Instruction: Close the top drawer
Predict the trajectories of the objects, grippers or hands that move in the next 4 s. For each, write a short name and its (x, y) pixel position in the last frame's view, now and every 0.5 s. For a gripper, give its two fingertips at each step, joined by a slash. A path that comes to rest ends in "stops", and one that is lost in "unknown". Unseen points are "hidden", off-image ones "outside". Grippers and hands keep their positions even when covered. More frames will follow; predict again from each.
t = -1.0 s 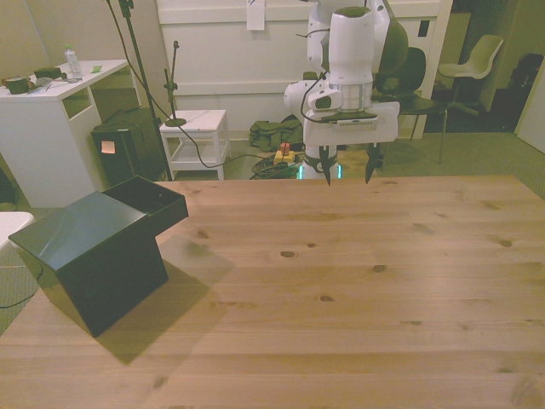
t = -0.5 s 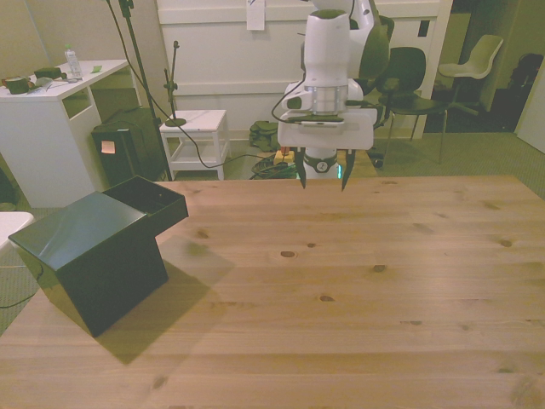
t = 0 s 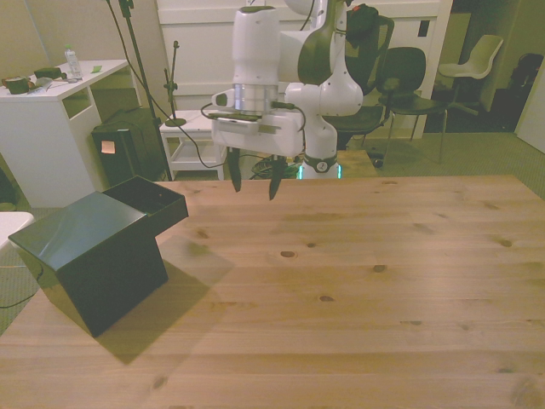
black top drawer: (134, 214) (134, 214) (134, 214) (134, 214) (134, 214) (126, 217) (106, 227) (91, 234) (85, 237)
gripper: (244, 188)/(275, 195) (194, 197)/(220, 208) (191, 200)/(216, 211) (193, 201)/(209, 208) (183, 198)/(189, 202) (174, 199)/(174, 200) (151, 204)/(151, 204) (135, 208)/(135, 208) (131, 212)/(131, 212)

